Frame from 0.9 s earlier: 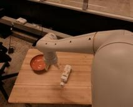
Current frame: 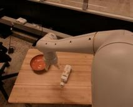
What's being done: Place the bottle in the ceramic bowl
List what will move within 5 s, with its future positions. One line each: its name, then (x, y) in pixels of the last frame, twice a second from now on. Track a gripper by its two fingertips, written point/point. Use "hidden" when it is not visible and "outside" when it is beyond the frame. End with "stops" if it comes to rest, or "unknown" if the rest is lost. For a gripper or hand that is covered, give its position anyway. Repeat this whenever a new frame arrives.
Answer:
small white bottle: (65, 75) (65, 75) (65, 75) (65, 75) (65, 75) (65, 75) (65, 75) (65, 75) (66, 75) (66, 76) (61, 70)
robot's right gripper: (47, 71)/(60, 69) (47, 71)/(60, 69) (47, 71)/(60, 69) (48, 71)/(60, 69) (52, 74)/(64, 73) (56, 74)/(67, 73) (57, 70)/(69, 70) (60, 73)/(71, 73) (62, 74)/(72, 75) (65, 77)/(68, 77) (62, 71)/(63, 71)

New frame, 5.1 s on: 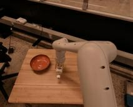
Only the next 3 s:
small white bottle: (60, 68) (52, 62) (45, 60) (42, 60) (41, 61) (41, 62) (42, 62)
robot's right gripper: (60, 69)/(60, 69) (52, 63)/(53, 63) (44, 61)/(46, 61) (37, 63)/(45, 60) (34, 62)/(46, 59) stops

